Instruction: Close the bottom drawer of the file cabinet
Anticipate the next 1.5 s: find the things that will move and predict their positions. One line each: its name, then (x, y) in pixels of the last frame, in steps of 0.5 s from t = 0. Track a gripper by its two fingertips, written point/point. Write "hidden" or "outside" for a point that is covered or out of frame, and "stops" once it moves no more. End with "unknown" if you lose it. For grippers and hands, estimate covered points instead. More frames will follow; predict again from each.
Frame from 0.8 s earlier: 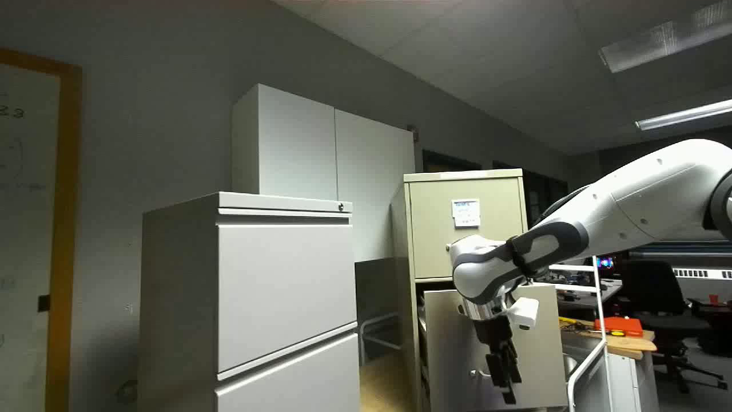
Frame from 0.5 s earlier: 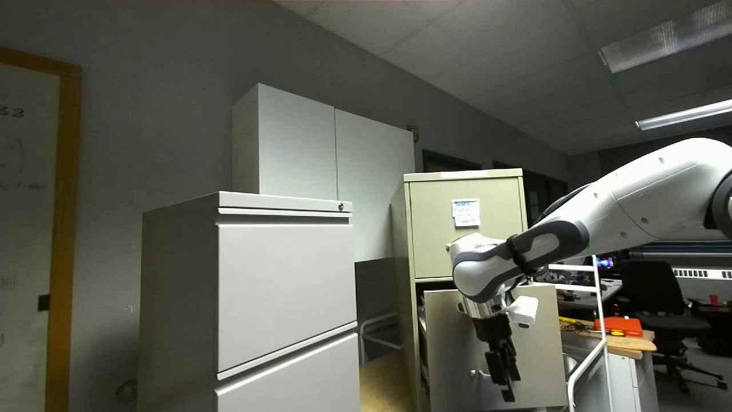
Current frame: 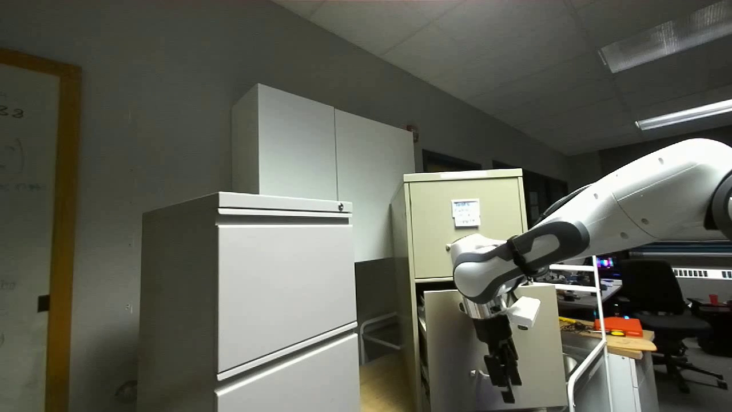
robot gripper: (506, 402)/(511, 402) (496, 375)/(502, 374) (483, 356)/(488, 355) (470, 338)/(473, 338)

